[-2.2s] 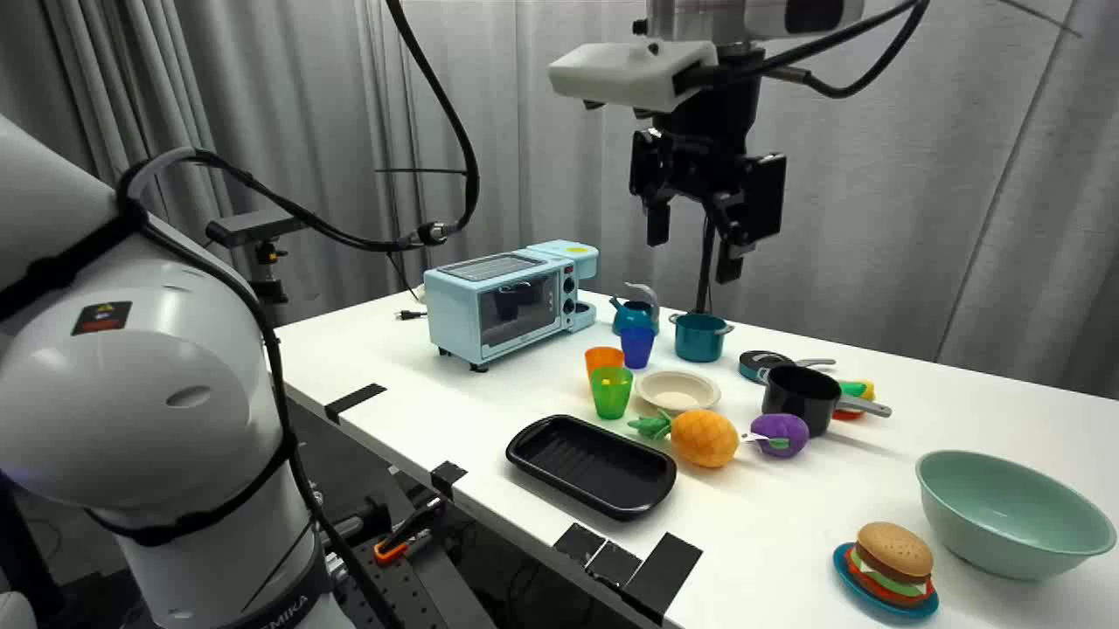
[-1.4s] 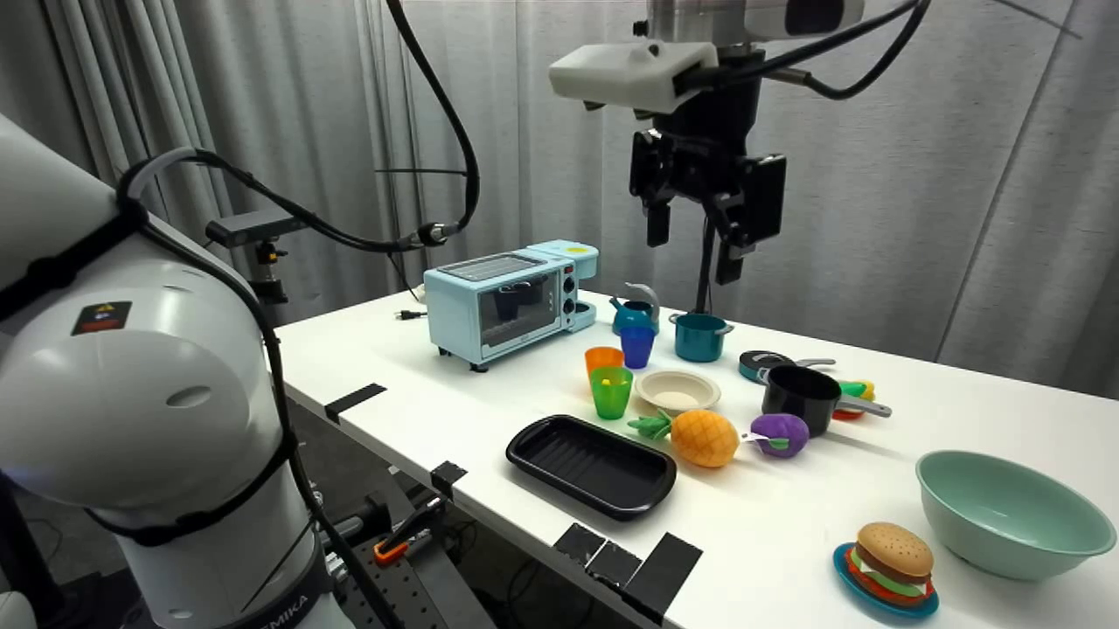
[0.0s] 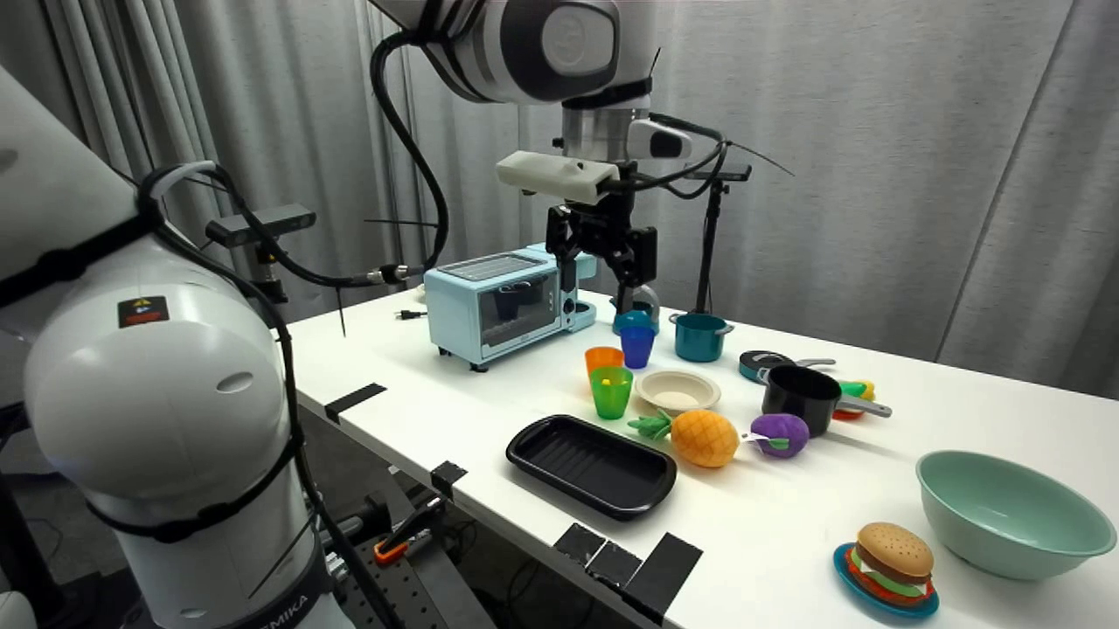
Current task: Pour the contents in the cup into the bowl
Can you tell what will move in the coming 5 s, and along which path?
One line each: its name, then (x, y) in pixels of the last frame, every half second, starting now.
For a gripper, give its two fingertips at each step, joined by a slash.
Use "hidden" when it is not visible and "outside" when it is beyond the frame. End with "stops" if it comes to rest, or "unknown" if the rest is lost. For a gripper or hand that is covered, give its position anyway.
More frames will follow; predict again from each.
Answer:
gripper: (624, 311)/(572, 290) (609, 309)/(559, 288) (608, 311)/(559, 290) (605, 349)/(557, 328) (594, 371)/(548, 351) (595, 376)/(550, 359) (607, 378)/(566, 361) (617, 388)/(578, 371) (623, 399)/(585, 381) (625, 394)/(587, 376) (603, 405)/(567, 387)

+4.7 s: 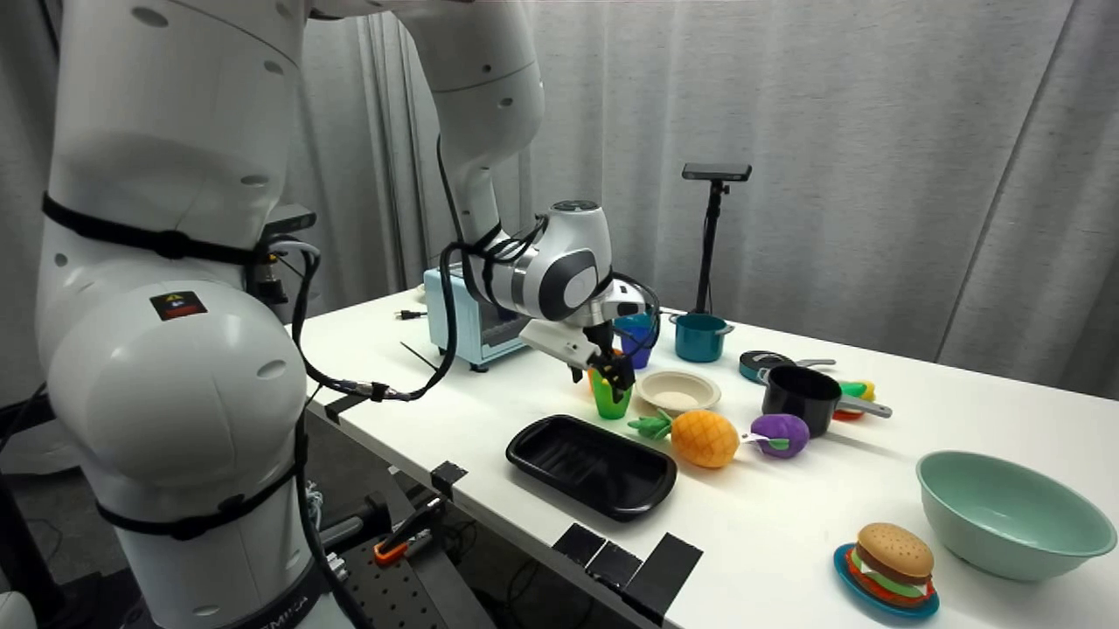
green plastic cup: (610, 393) (614, 393) (614, 393) (612, 393) (612, 393) (612, 392) (613, 391) (614, 390) (619, 382) (624, 374) (633, 363)
yellow toy fries: (610, 391) (614, 391) (614, 391) (612, 391) (612, 391) (612, 391) (613, 390) (614, 390) (619, 382) (624, 374) (633, 363)
gripper: (616, 398)/(579, 380) (600, 406)/(564, 388) (601, 407)/(565, 388) (605, 409)/(570, 390) (622, 411)/(585, 393) (621, 393)/(583, 377) (630, 389)/(593, 375) (627, 387)/(598, 376) (613, 385)/(583, 373) (639, 372)/(608, 359) (651, 365)/(620, 347)

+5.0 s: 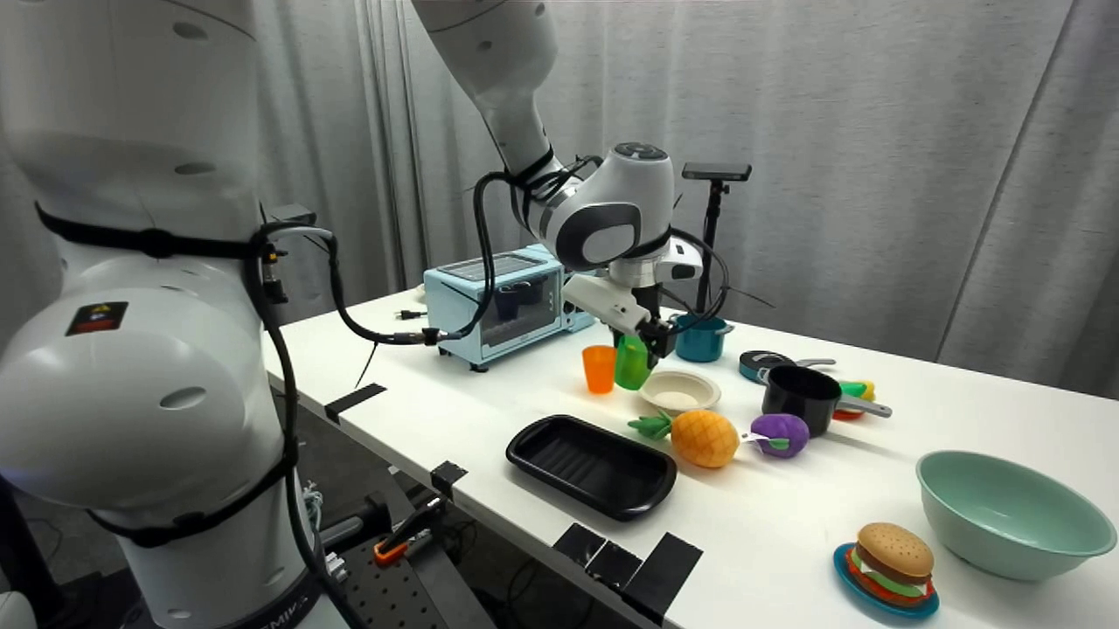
green plastic cup: (633, 363) (631, 354) (635, 349) (635, 349) (638, 348) (649, 342) (653, 337) (654, 334) (655, 339) (657, 338) (652, 330)
yellow toy fries: (633, 363) (631, 354) (635, 349) (635, 349) (638, 348) (649, 342) (653, 337) stops
gripper: (651, 365)/(620, 347) (649, 358)/(622, 336) (651, 354)/(627, 330) (651, 354)/(627, 330) (651, 355)/(627, 331) (669, 343)/(644, 320) (679, 338)/(658, 314) (664, 343)/(649, 316) (668, 351)/(660, 322) (666, 355)/(666, 325) (655, 348)/(663, 320)

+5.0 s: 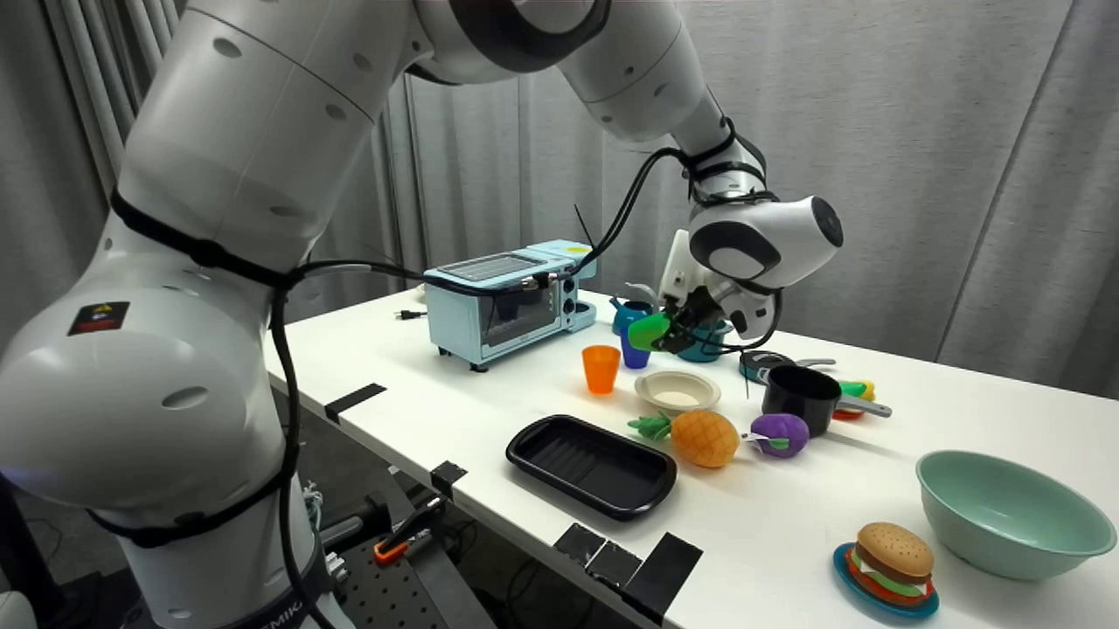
green plastic cup: (652, 330) (653, 330) (664, 325) (661, 324) (657, 324) (658, 317) (662, 301) (665, 295) (658, 315) (650, 344) (647, 370)
yellow toy fries: (654, 334) (657, 334) (671, 332) (676, 358) (680, 384) (682, 395) stops
single yellow toy fry: hidden hidden (733, 402) (735, 413) (738, 424) stops
gripper: (655, 348)/(663, 320) (653, 346)/(667, 321) (662, 343)/(681, 320) (659, 348)/(680, 327) (652, 344)/(673, 323) (650, 334)/(673, 314) (654, 320)/(679, 302) (657, 310)/(684, 293) (651, 335)/(672, 310) (649, 366)/(659, 333) (654, 391)/(650, 354)

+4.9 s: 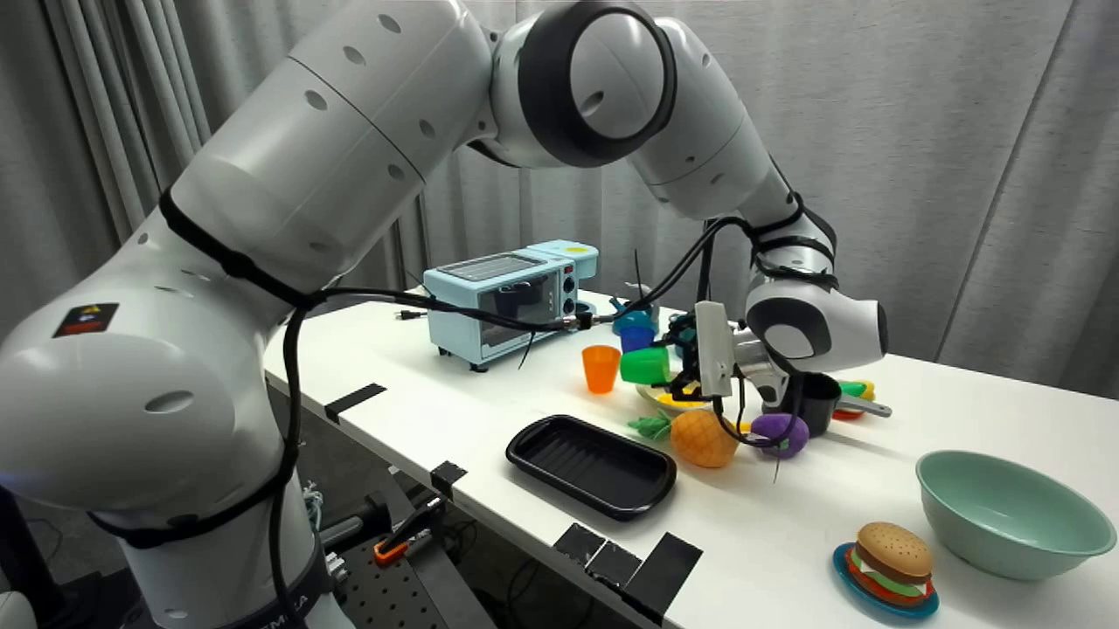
green plastic cup: (647, 367) (648, 388) (654, 401) (662, 409) stops
plush pineapple: (691, 437) (697, 441) (703, 445) (710, 448) stops
gripper: (653, 388)/(651, 351) (660, 407)/(647, 371) (670, 422)/(650, 387) (681, 428)/(656, 395) (698, 434)/(664, 396) (705, 442)/(668, 404) (680, 373)/(639, 343) (662, 291)/(613, 275) (665, 277)/(613, 269) (666, 308)/(614, 299) (660, 328)/(609, 315)

